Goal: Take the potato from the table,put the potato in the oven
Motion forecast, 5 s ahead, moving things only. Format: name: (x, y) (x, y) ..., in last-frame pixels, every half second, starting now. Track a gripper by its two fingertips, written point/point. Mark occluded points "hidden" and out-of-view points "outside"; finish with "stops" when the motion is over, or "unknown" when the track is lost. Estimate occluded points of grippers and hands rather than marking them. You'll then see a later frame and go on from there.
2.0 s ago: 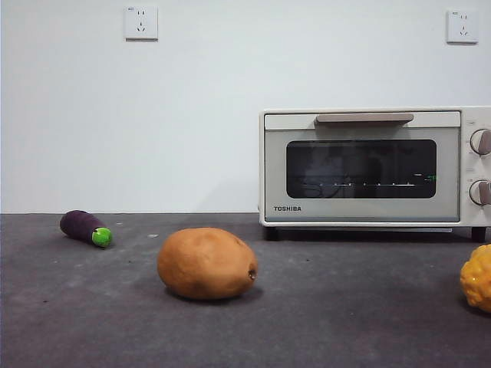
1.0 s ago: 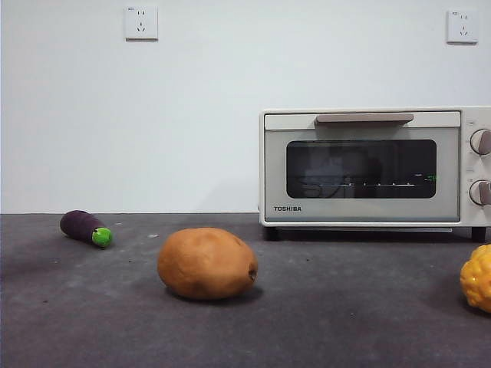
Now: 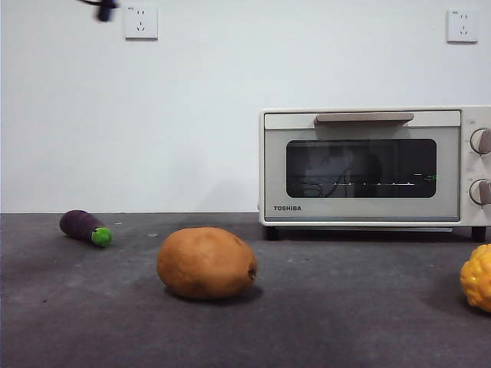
oven door with glass window: (362, 167) (362, 167) (362, 167) (362, 167) (362, 167) (362, 167) (362, 167) (363, 167) (367, 168) (371, 170) (376, 176)
left gripper: outside outside (330, 6)/(332, 3) (319, 41)/(321, 38) (340, 71)/(343, 67) (343, 100)/(346, 97) (345, 113)/(348, 110) (347, 114)/(351, 111) (361, 120)/(364, 117) (369, 129)/(374, 125) (379, 145)/(383, 142)

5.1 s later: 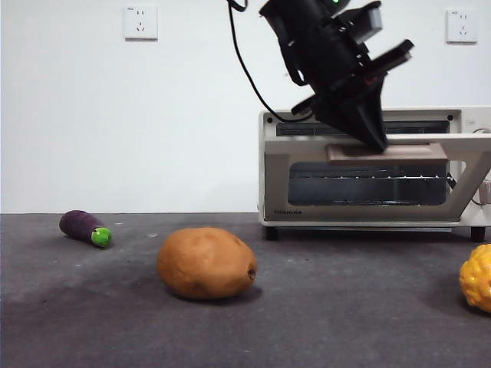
oven door with glass window: (377, 179) (382, 197) (385, 222) (385, 226) stops
left gripper: (382, 151)/(387, 147) (389, 172)/(394, 169) (384, 184)/(388, 181) (385, 169)/(389, 166) (376, 140)/(381, 137) outside outside outside outside outside outside
right gripper: outside outside outside outside outside outside outside outside (209, 20)/(248, 59) (162, 175)/(244, 192) (155, 276)/(234, 257)

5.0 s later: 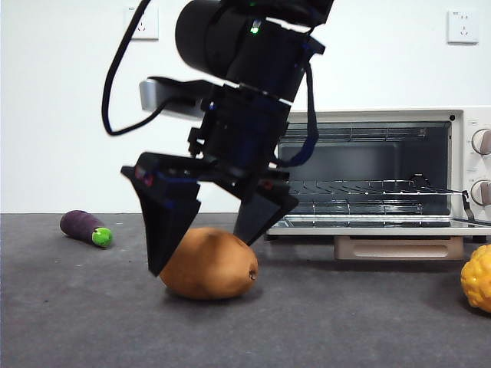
brown potato: (206, 264) (194, 221) (230, 118) (303, 88) hidden (432, 95) (384, 147) (351, 151) (351, 162) (357, 170) (357, 171)
right gripper: (154, 274)/(234, 256) (157, 245)/(226, 226) (201, 136)/(263, 119) (281, 111)/(331, 80) outside (394, 112)/(465, 114) (354, 152)/(411, 156) (326, 158)/(372, 159) (324, 170)/(377, 170) (324, 178)/(390, 178) (354, 127)/(431, 126)

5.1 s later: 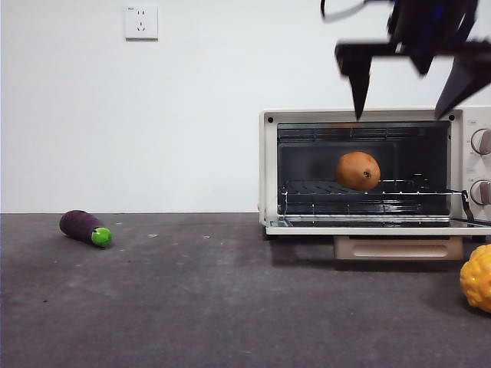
brown potato: (357, 171) (357, 171) (357, 171) (357, 171) (357, 171) (357, 171) (357, 171) (357, 169) (355, 164) (353, 160) (350, 160)
oven door with glass window: (385, 226) (385, 226) (385, 226) (385, 226) (385, 226) (385, 226) (385, 226) (386, 219) (384, 202) (380, 184) (373, 172)
left gripper: outside outside (234, 25)/(243, 18) (234, 79)/(241, 73) (234, 179)/(237, 175) (242, 244)/(245, 239) (266, 249)/(269, 245) (276, 243)/(279, 239) (287, 223)/(289, 219) (297, 196)/(299, 192) (303, 159)/(304, 155)

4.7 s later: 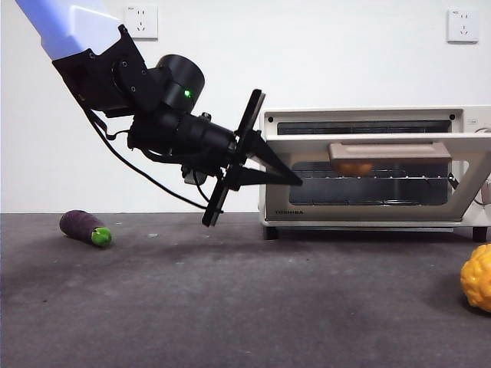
brown potato: (351, 159) (349, 160) (345, 166) (337, 167) stops
oven door with glass window: (378, 178) (370, 169) (363, 166) stops
left gripper: (301, 185)/(302, 181) (304, 142)/(305, 138) (302, 70)/(303, 67) (292, 0)/(292, 0) outside outside outside outside outside outside outside

